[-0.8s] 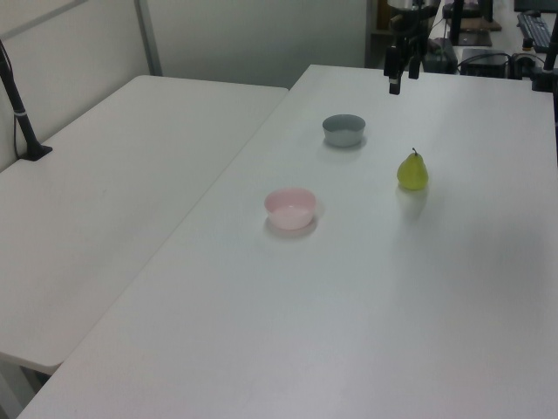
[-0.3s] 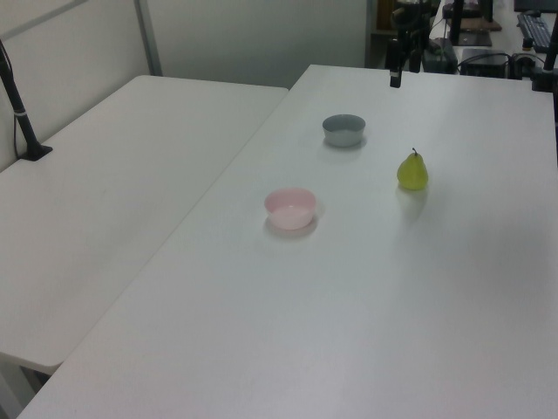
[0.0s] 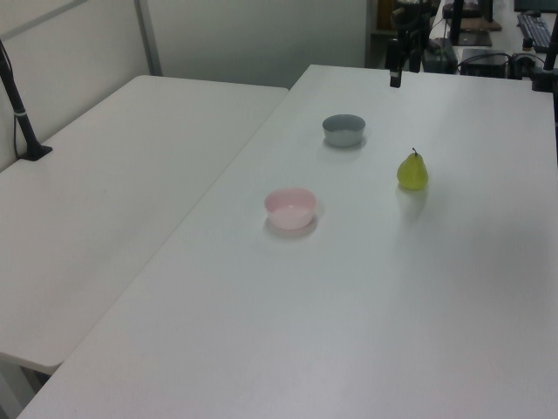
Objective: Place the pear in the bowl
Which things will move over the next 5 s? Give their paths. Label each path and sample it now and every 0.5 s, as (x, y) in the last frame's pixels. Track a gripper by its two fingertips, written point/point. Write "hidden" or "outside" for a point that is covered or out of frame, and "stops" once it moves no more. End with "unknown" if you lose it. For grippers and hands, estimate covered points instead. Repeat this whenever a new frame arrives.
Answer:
green pear: (412, 173) (412, 173) (412, 173) (412, 173) (412, 173) (413, 173) (414, 170) (414, 146) (385, 124) (320, 148) (299, 181)
gripper: (414, 73)/(396, 87) (419, 75)/(403, 90) (424, 74)/(413, 89) (428, 111)/(424, 130) (416, 151)/(416, 172) (415, 157)/(417, 178) (415, 162)/(417, 181) (420, 133)/(422, 151) (397, 107)/(398, 123) (327, 136)/(321, 154) (300, 174)/(293, 193)

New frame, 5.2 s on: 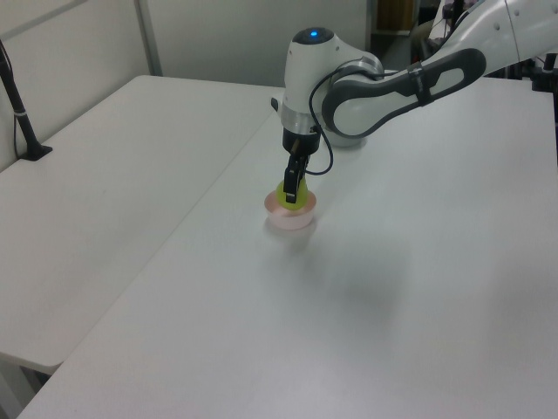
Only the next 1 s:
gripper: (299, 181)/(291, 200) (299, 178)/(290, 201) (364, 82)/(349, 101)

